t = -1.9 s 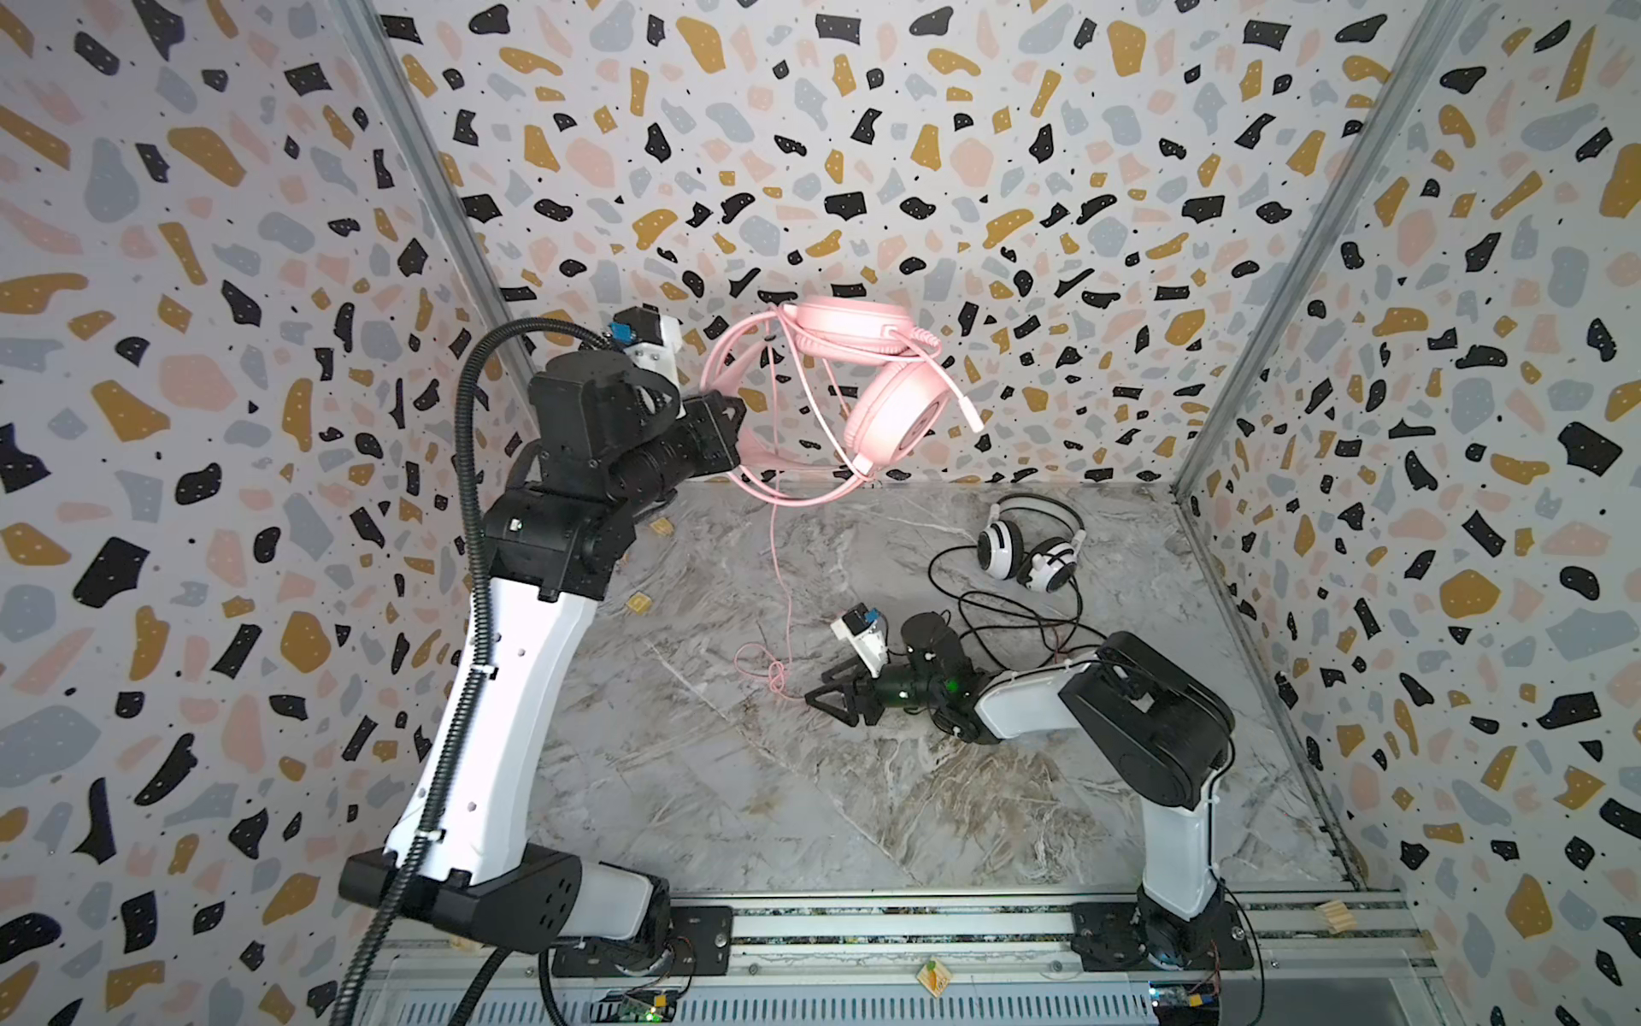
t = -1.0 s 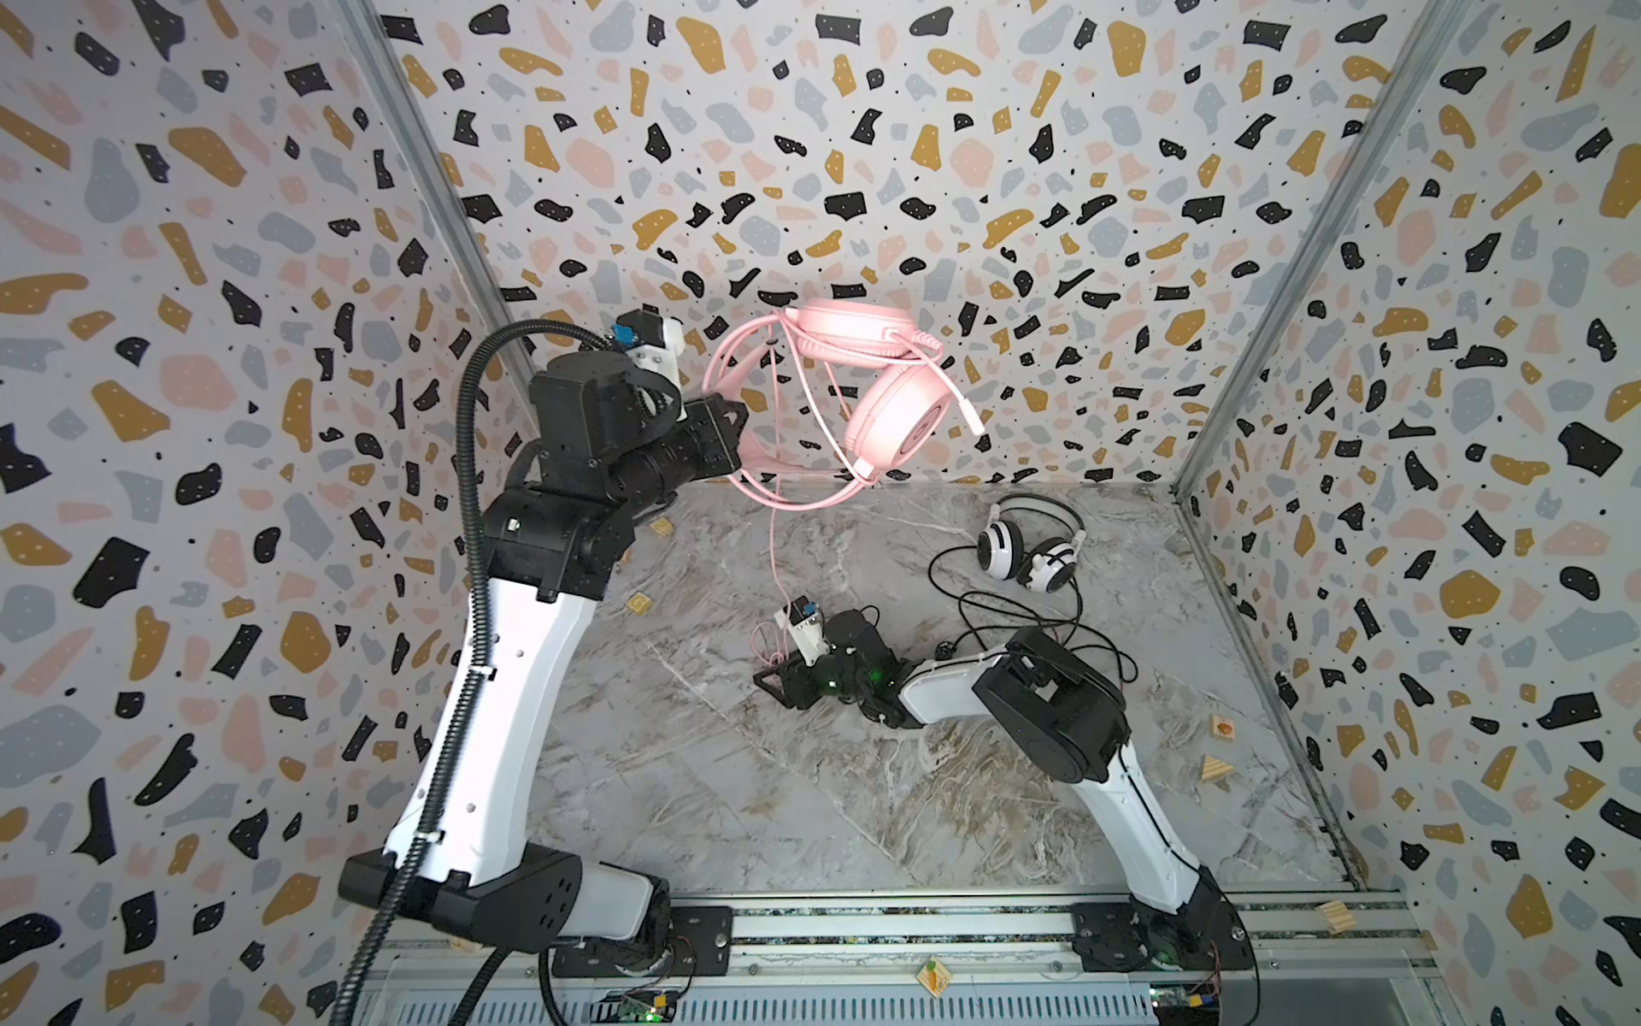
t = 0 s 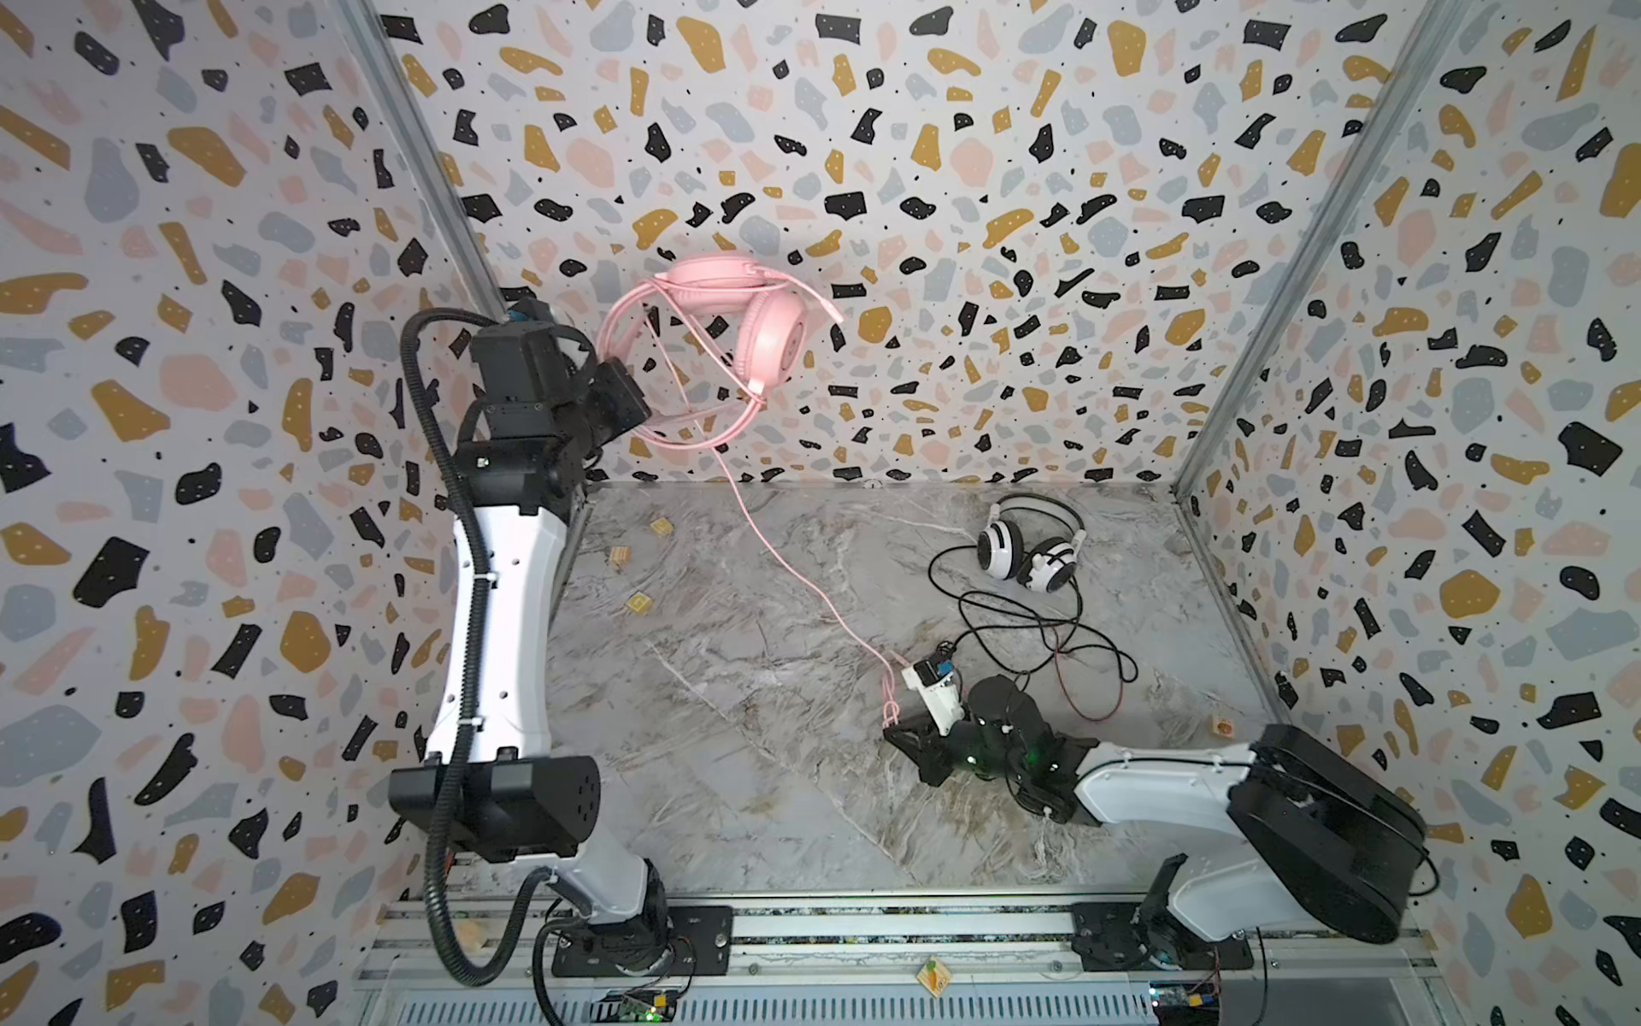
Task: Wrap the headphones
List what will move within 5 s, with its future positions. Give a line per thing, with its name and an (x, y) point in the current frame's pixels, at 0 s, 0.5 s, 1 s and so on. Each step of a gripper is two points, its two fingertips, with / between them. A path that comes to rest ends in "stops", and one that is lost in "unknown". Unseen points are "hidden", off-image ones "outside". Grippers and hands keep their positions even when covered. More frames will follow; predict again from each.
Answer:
pink headphones: (713, 346) (677, 374) (685, 413) (727, 475) (816, 544) (832, 547) (845, 507) (851, 610) (882, 670) (900, 720) (923, 706)
robot's left gripper: (635, 385)/(636, 384) (588, 418)/(590, 417) (592, 450)/(593, 450) (622, 512)/(624, 512) (724, 546)/(725, 546) (752, 541)/(753, 541) (766, 498)/(767, 498) (765, 585)/(767, 585) (805, 621)/(806, 622) (819, 656)/(821, 657) (844, 643)/(846, 644)
robot's right gripper: (881, 730)/(883, 728) (948, 695)/(950, 693) (1058, 628)/(1061, 626) (1113, 541)/(1116, 539) (1046, 400)/(1051, 398) (995, 406)/(999, 403) (996, 433)/(999, 428) (966, 337)/(970, 334) (998, 289)/(1001, 288) (1036, 304)/(1038, 303) (1017, 413)/(1020, 413)

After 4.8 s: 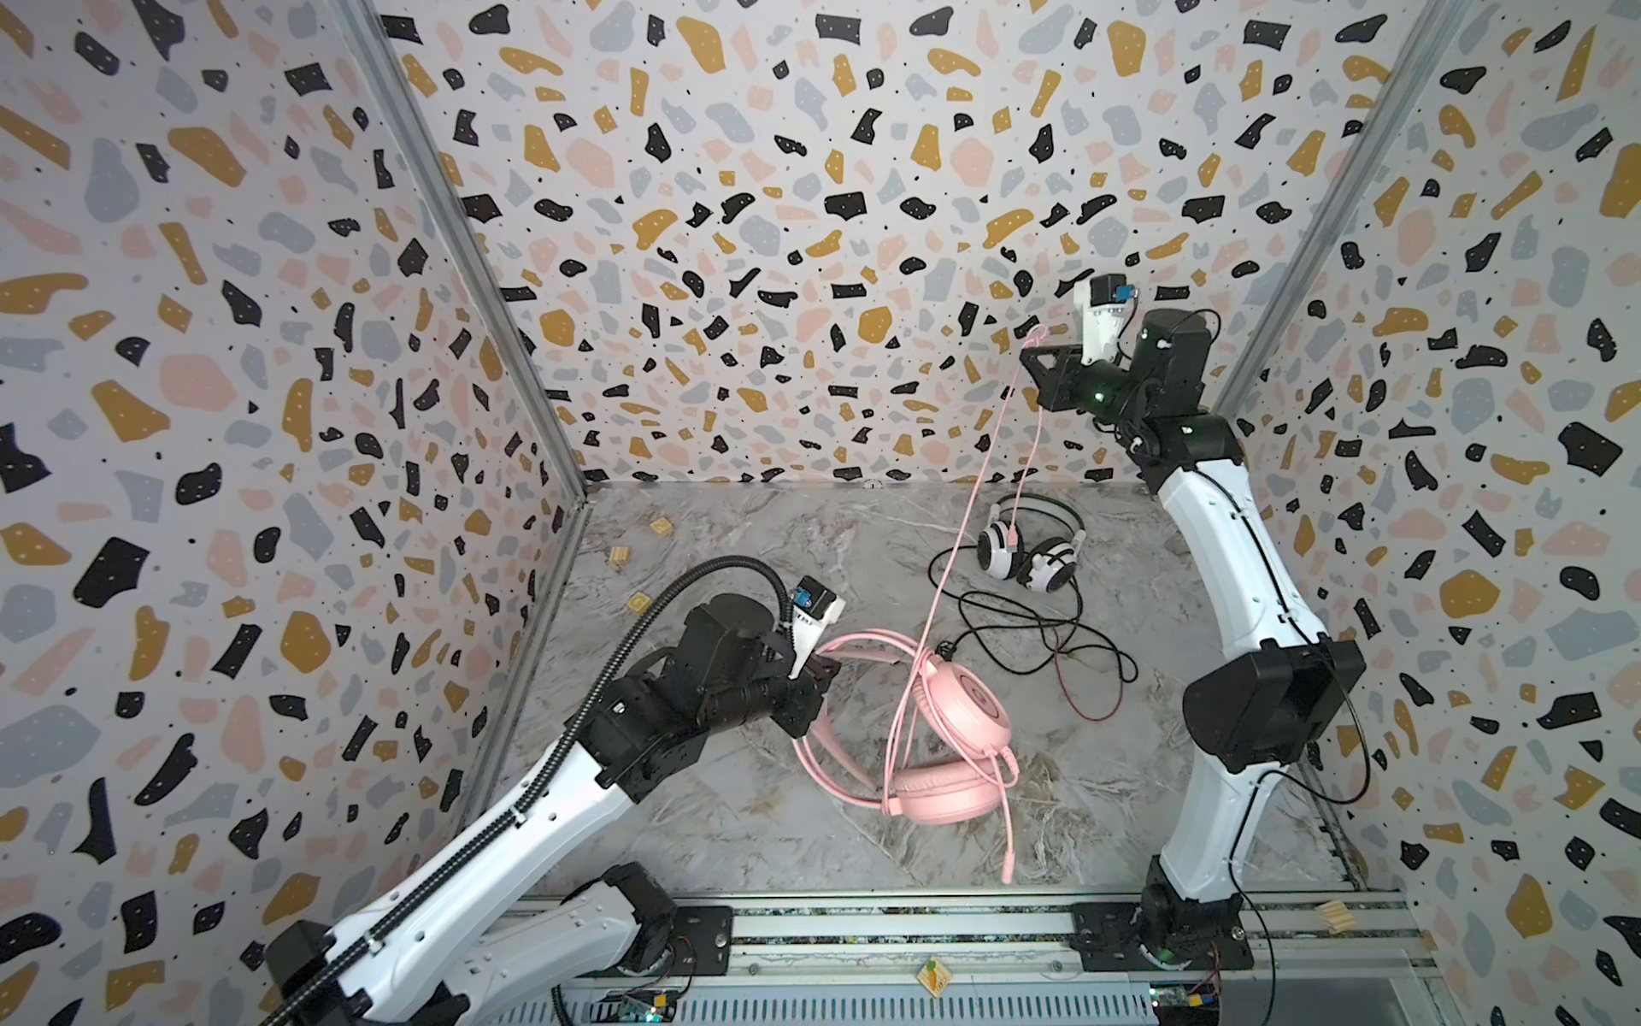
pink headphones: (915, 734) (935, 665) (963, 539) (920, 412) (872, 430) (860, 512) (894, 638) (914, 700) (916, 727) (910, 706) (922, 672)
robot's left gripper: (841, 664)/(842, 665) (840, 593)/(842, 594) (857, 491)/(859, 491) (799, 381)/(802, 381) (718, 403)/(720, 403) (738, 517)/(740, 517) (807, 604)/(809, 604) (846, 648)/(847, 649) (847, 663)/(849, 664) (837, 647)/(838, 648) (848, 616)/(850, 617)
robot's right gripper: (1028, 355)/(1030, 355) (1034, 448)/(1036, 448) (981, 522)/(983, 521) (948, 618)/(950, 617) (965, 664)/(967, 663) (947, 696)/(949, 694) (938, 640)/(940, 638) (955, 611)/(957, 609) (947, 617)/(955, 611) (956, 620)/(957, 619) (935, 639)/(937, 637)

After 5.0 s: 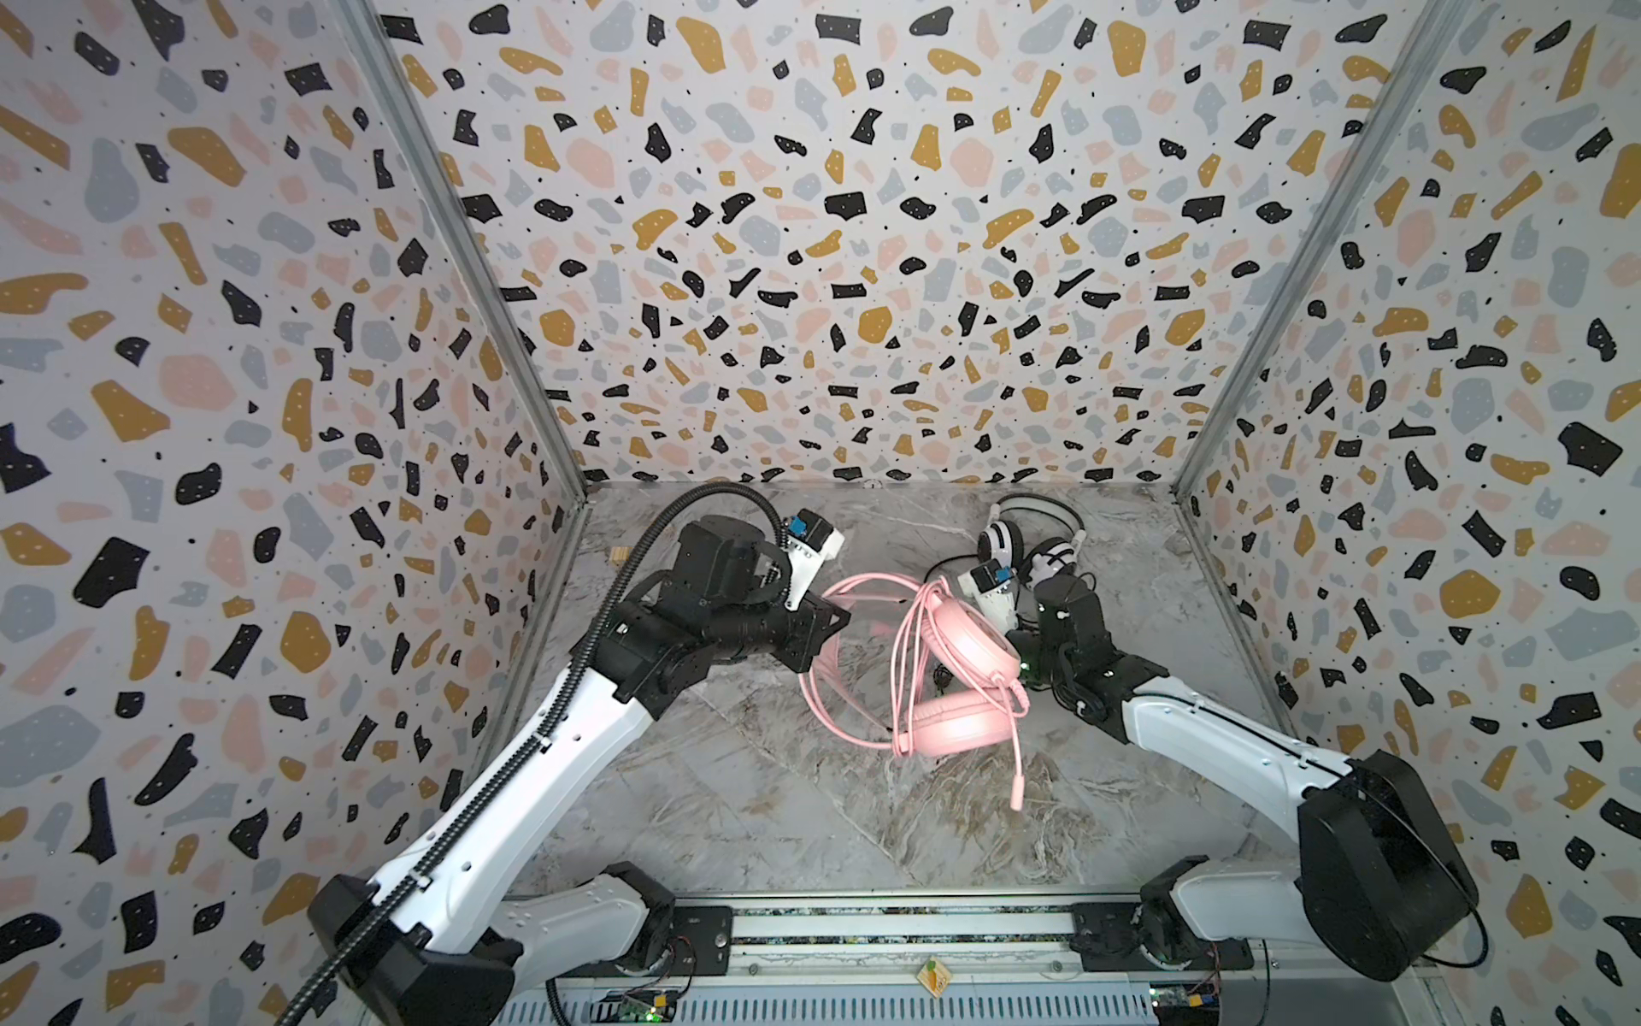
pink headphones: (923, 669) (927, 635) (930, 600) (926, 579) (887, 560) (844, 587) (859, 648) (870, 683) (878, 706) (886, 728) (887, 735)
robot's left gripper: (848, 613)/(849, 614) (846, 577)/(848, 578) (846, 552)/(848, 553) (844, 546)/(846, 547) (795, 525)/(797, 525) (738, 582)/(740, 582) (773, 638)/(775, 638) (802, 663)/(804, 663) (809, 684)/(811, 684) (815, 697)/(817, 697) (813, 707)/(814, 708)
robot's right gripper: (935, 640)/(937, 638) (929, 660)/(933, 658) (920, 655)/(930, 643) (913, 649)/(917, 644) (895, 694)/(898, 688) (905, 704)/(911, 697) (883, 694)/(889, 687) (876, 695)/(882, 688) (880, 704)/(885, 696) (880, 685)/(888, 672) (885, 675)/(895, 661)

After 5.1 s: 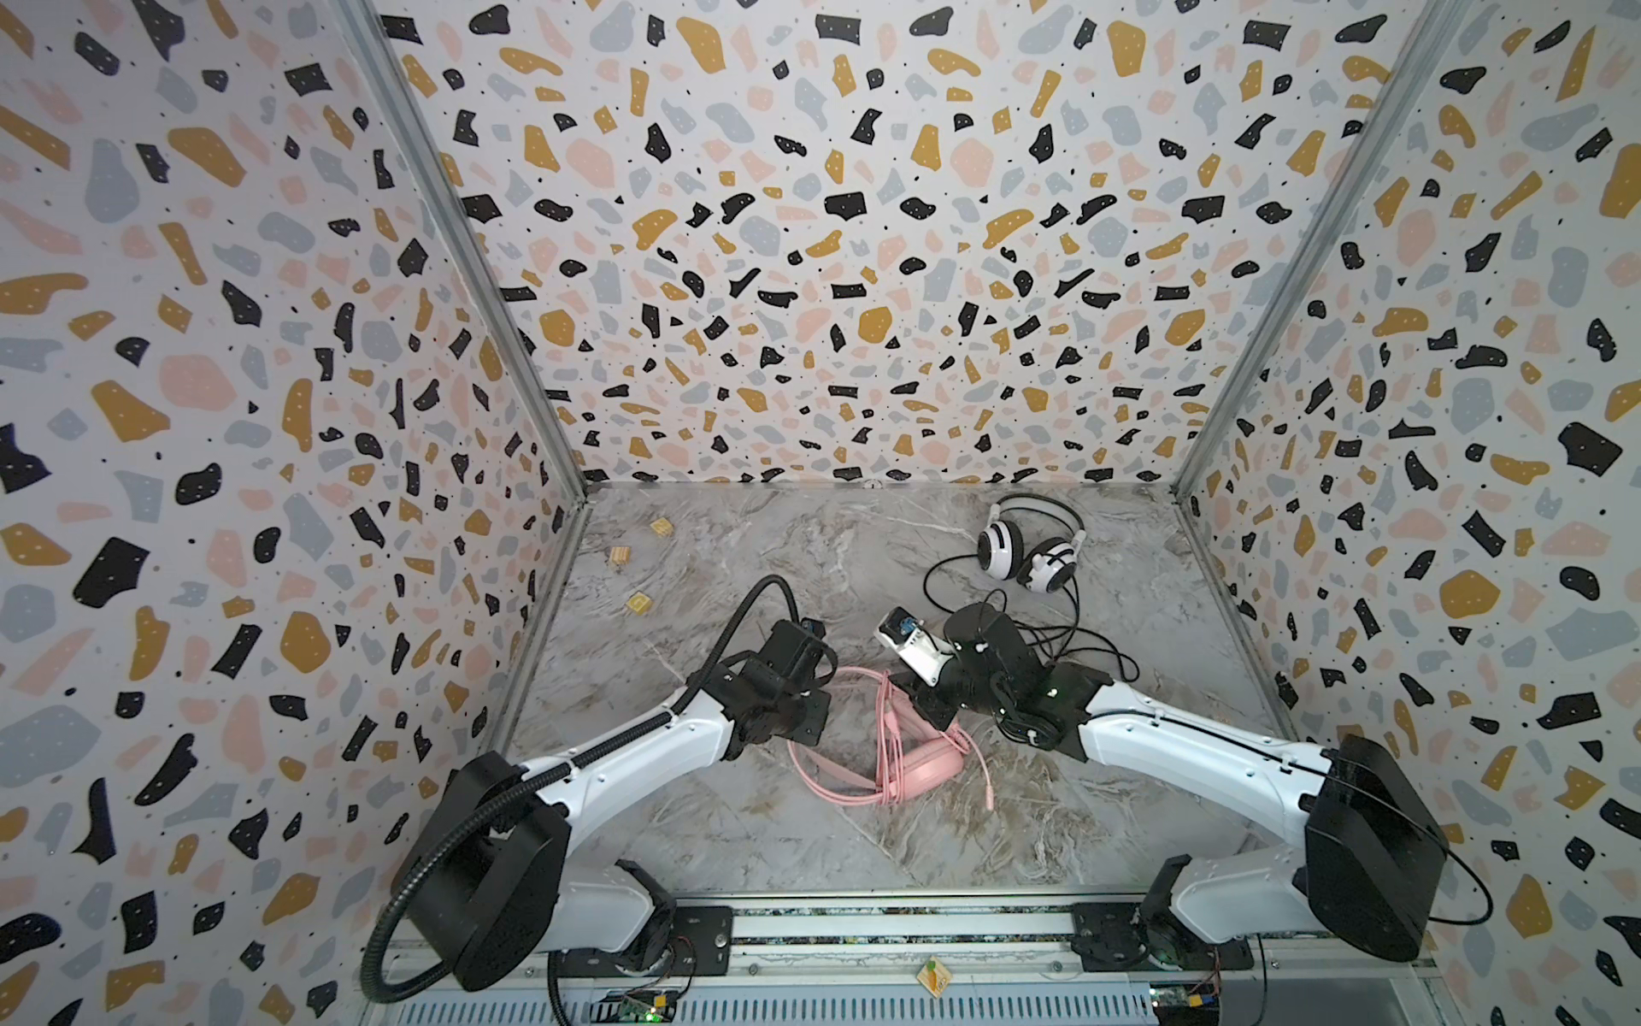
pink headphones: (887, 736) (872, 723) (831, 623) (795, 544) (787, 547) stops
black and white headphones: (1031, 546) (1031, 546) (1031, 546) (1031, 546) (1031, 546) (1031, 546) (1031, 546) (1030, 547) (1029, 550) (1021, 555) (982, 573)
robot's left gripper: (813, 707)/(814, 708) (801, 699)/(803, 699) (760, 635)/(762, 634) (732, 571)/(733, 570) (730, 577)/(740, 571) (710, 554)/(739, 534) (707, 586)/(740, 567) (732, 633)/(768, 623) (770, 660)/(807, 660) (771, 675)/(809, 674) (778, 630)/(818, 632)
robot's right gripper: (887, 676)/(897, 662) (902, 683)/(910, 672) (934, 674)/(944, 666) (952, 697)/(962, 689) (977, 673)/(992, 666) (1009, 619)/(1028, 616) (1069, 571)/(1104, 582) (1077, 520)/(1108, 536) (1068, 524)/(1093, 538) (1067, 541)/(1074, 546) (1028, 525)/(1038, 526)

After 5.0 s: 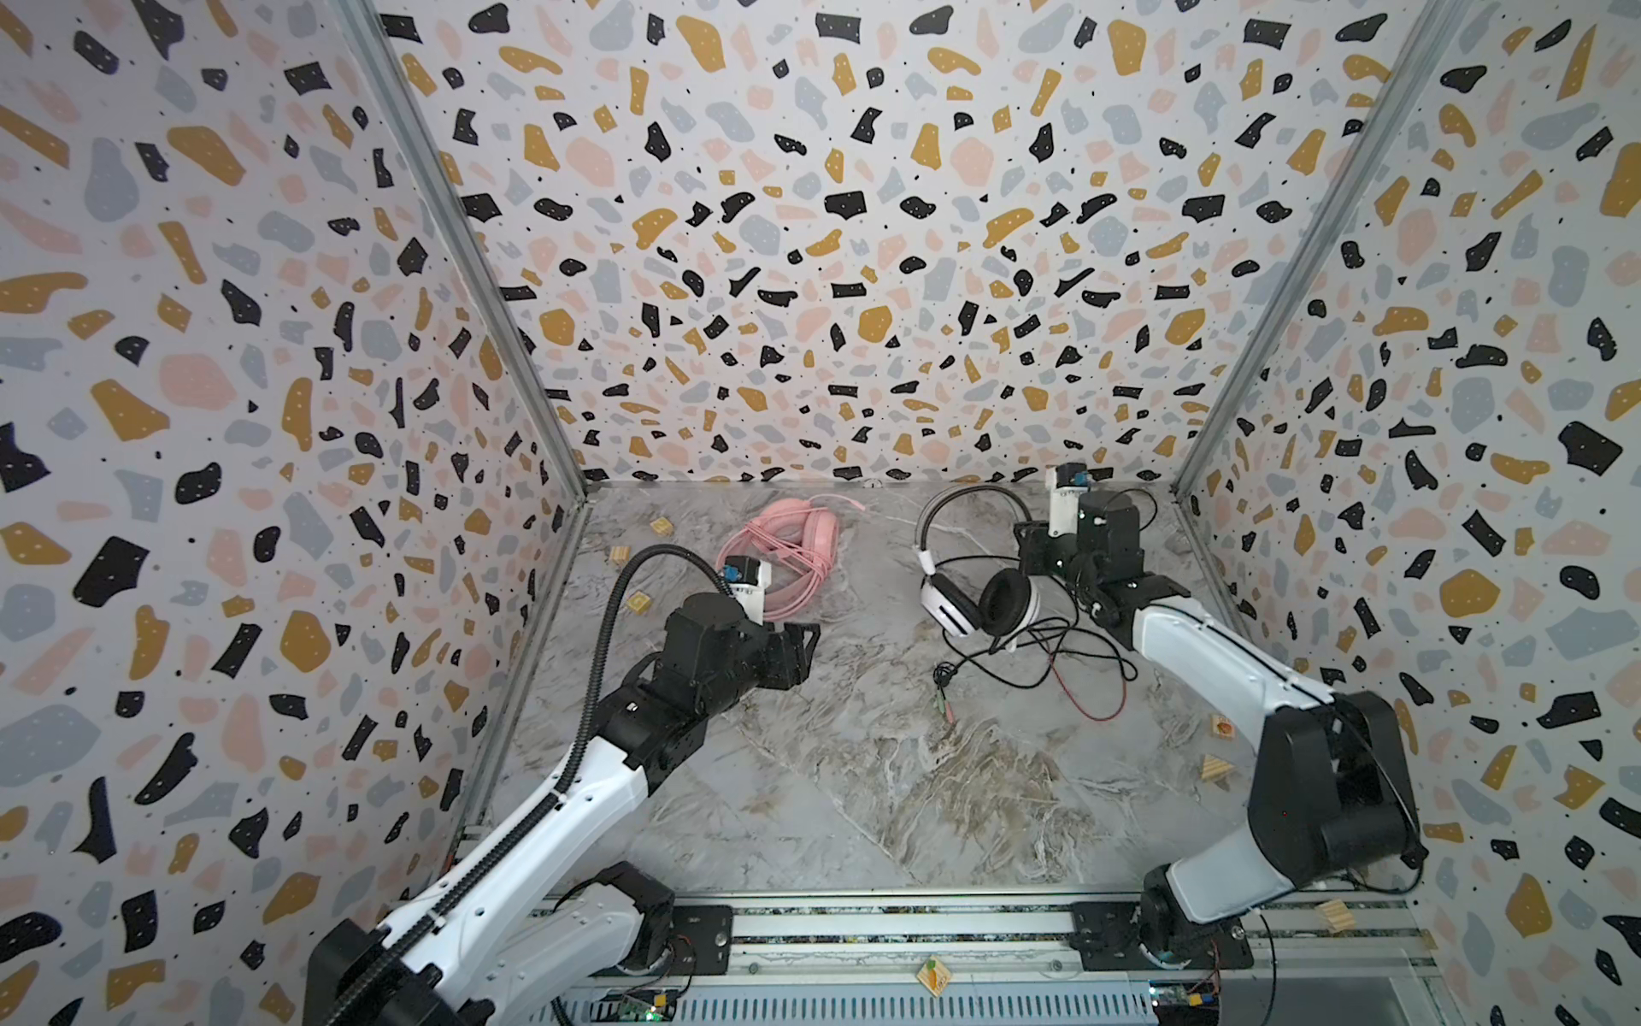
black and white headphones: (980, 575) (928, 632) (903, 667) (891, 682) (888, 685) (861, 678) (838, 664) (830, 659) (836, 653) (867, 666) (896, 689)
robot's left gripper: (779, 626)/(819, 629) (786, 583)/(832, 593) (808, 600)/(850, 614) (829, 614)/(851, 624) (818, 620)/(819, 621) (782, 621)/(783, 622) (760, 614)/(761, 614) (750, 608)/(751, 608) (743, 601)/(744, 601) (796, 607)/(797, 607) (834, 628)/(835, 628)
robot's right gripper: (1020, 524)/(1030, 525) (943, 573)/(953, 567) (915, 599)/(925, 591) (887, 606)/(896, 597) (875, 611)/(883, 601) (937, 609)/(971, 576) (960, 681)/(996, 665) (963, 666)/(971, 664) (1030, 530)/(1035, 528) (952, 542)/(957, 537) (922, 546)/(928, 541)

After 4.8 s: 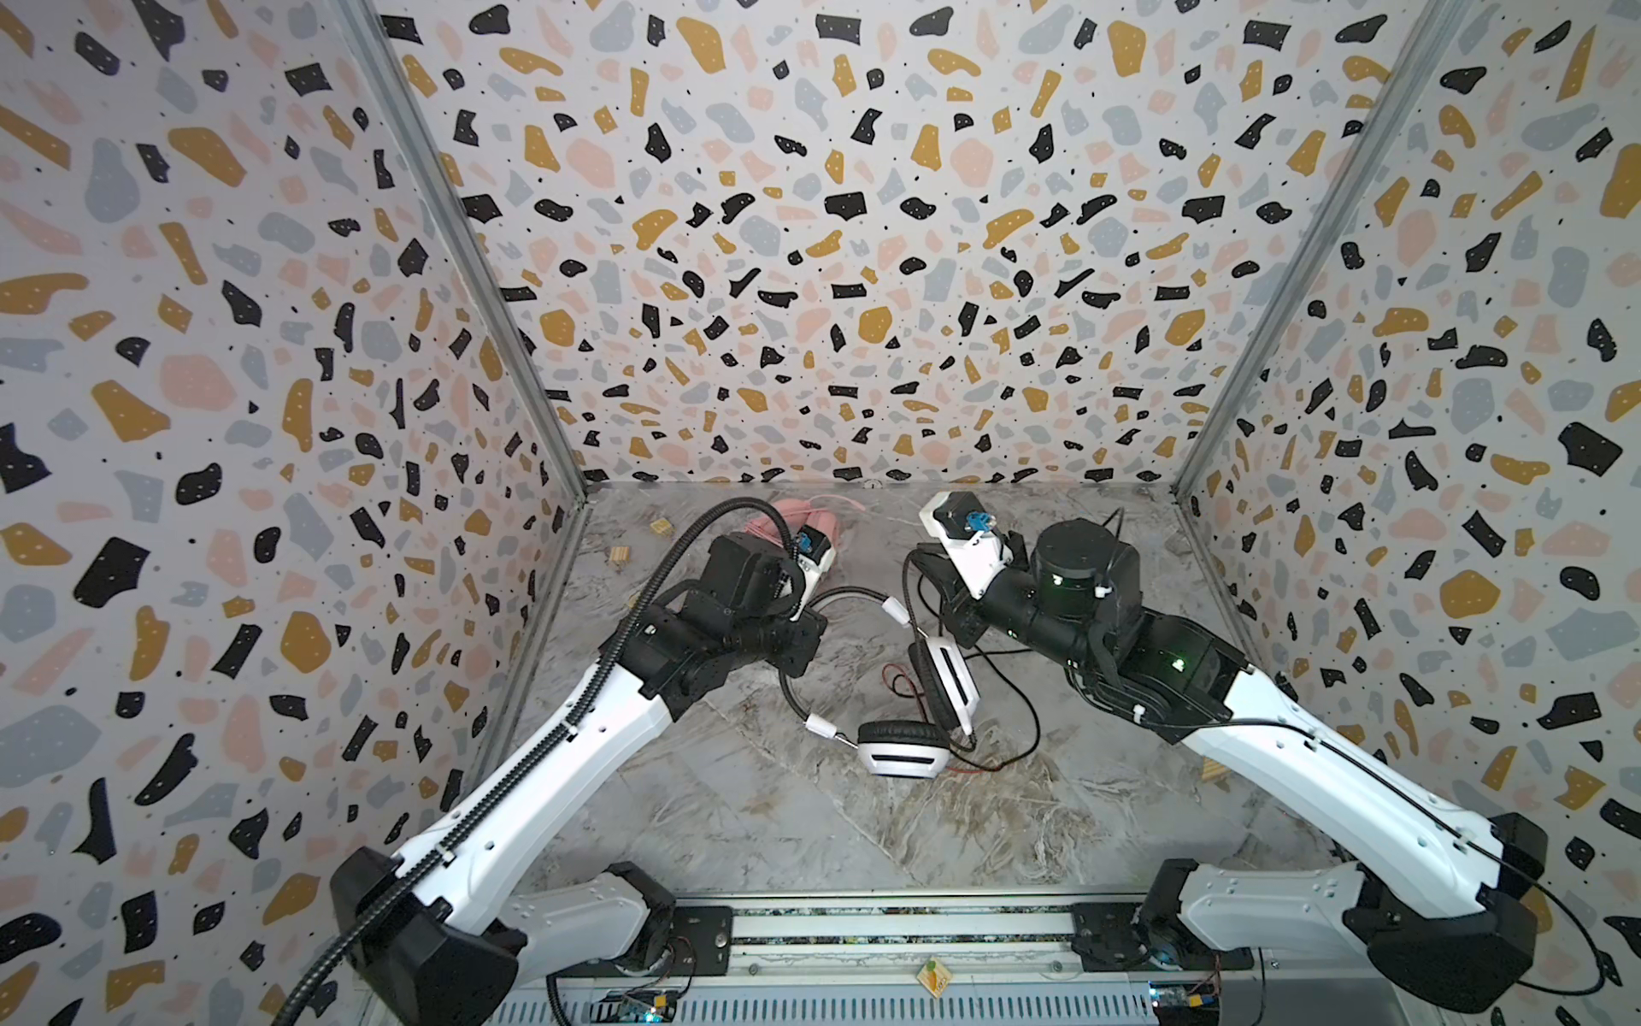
black and white headphones: (887, 685) (907, 693) (923, 688) (918, 632) (911, 605) (913, 602) (896, 561) (862, 526) (822, 540) (810, 577) (856, 628)
robot's left gripper: (819, 617)/(819, 617) (835, 622)/(835, 623) (847, 595)/(847, 595) (839, 555)/(840, 555) (818, 540)/(819, 540) (827, 542)/(828, 542) (808, 518)/(809, 518) (771, 504)/(772, 504) (705, 523)/(706, 523) (710, 566)/(711, 566) (769, 591)/(770, 591)
robot's right gripper: (913, 556)/(919, 550) (947, 555)/(953, 550) (912, 626)/(935, 605) (899, 672)/(921, 647) (967, 676)/(994, 661) (905, 700)/(927, 682) (880, 662)/(880, 662) (877, 707)/(877, 706) (873, 729)/(873, 728) (901, 680)/(903, 678) (945, 621)/(947, 618)

